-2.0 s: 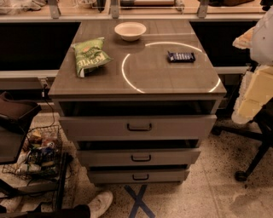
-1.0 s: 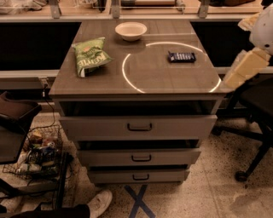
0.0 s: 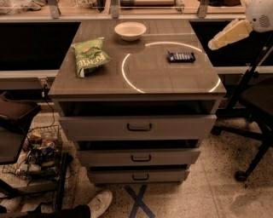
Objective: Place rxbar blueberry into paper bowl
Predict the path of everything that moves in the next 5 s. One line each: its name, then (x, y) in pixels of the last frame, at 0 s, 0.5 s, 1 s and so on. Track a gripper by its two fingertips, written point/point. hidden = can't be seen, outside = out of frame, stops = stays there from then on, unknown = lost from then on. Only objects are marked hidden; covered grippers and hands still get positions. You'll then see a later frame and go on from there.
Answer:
dark blue rxbar snack bar: (182, 57) (182, 57) (182, 57) (182, 57) (182, 57) (182, 57) (182, 57) (181, 57) (178, 58) (175, 59) (175, 50)
robot gripper with yellow fingers: (210, 46)/(240, 0) (205, 47)/(233, 3) (195, 47)/(222, 12) (191, 53)/(213, 21) (187, 60)/(206, 29) (184, 67)/(199, 38) (181, 73)/(193, 47) (180, 72)/(190, 48) (178, 67)/(185, 52) (177, 63)/(181, 54) (177, 54)/(182, 44)

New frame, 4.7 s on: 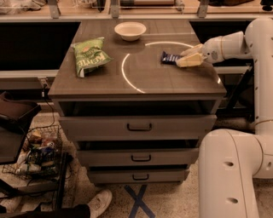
dark blue rxbar snack bar: (175, 59) (176, 45) (171, 39) (168, 45) (167, 44) (170, 38) (174, 29) (182, 14) (184, 1) hidden hidden
robot gripper with yellow fingers: (177, 63)/(181, 54) (178, 49)/(182, 39) (172, 43)/(178, 34) (169, 50)/(175, 41) (169, 48)/(174, 39) (172, 42)/(177, 31) (177, 32)/(183, 21) (185, 17)/(191, 7) (189, 4)/(195, 0) (194, 1)/(199, 0) outside

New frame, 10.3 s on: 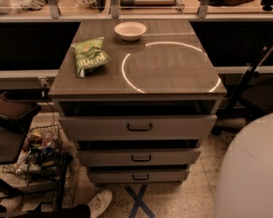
dark blue rxbar snack bar: hidden hidden hidden hidden hidden hidden hidden (188, 3) (183, 10) (171, 26) (164, 35)
robot gripper with yellow fingers: outside outside outside outside outside outside outside outside (178, 10)/(198, 10) (167, 26)/(187, 25) (160, 35)/(179, 34)

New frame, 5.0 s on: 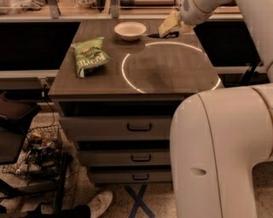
dark blue rxbar snack bar: (164, 35) (158, 34) (147, 32) (138, 37) (135, 38) (135, 35) (135, 27) (130, 28) (128, 33) (129, 31) (130, 29)
robot gripper with yellow fingers: (160, 35)/(179, 34) (155, 35)/(172, 32) (145, 34)/(161, 30) (136, 39)/(150, 35) (133, 41)/(146, 36) (134, 38)/(146, 33) (135, 31)/(144, 26) (130, 32)/(140, 28) (127, 37)/(136, 32) (128, 35)/(137, 30) (129, 33)/(138, 29)

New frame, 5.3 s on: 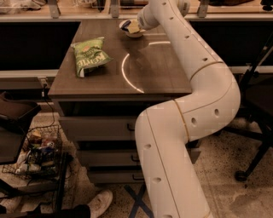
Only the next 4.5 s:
dark blue rxbar snack bar: (131, 28) (134, 23) (135, 22) (133, 23) (132, 25) (132, 26) (133, 27) (140, 34) (143, 37) (143, 37)
white paper bowl: (134, 28) (135, 28) (135, 28) (135, 27) (136, 27) (135, 25) (134, 24) (137, 23) stops
robot gripper with yellow fingers: (130, 32)/(139, 28) (133, 28)/(141, 24) (134, 27)/(141, 23) (132, 29)/(139, 24) (131, 31)/(138, 26) (131, 32)/(138, 24) (131, 33)/(139, 22) (131, 33)/(140, 18) (121, 37)/(141, 16) (121, 37)/(141, 16)

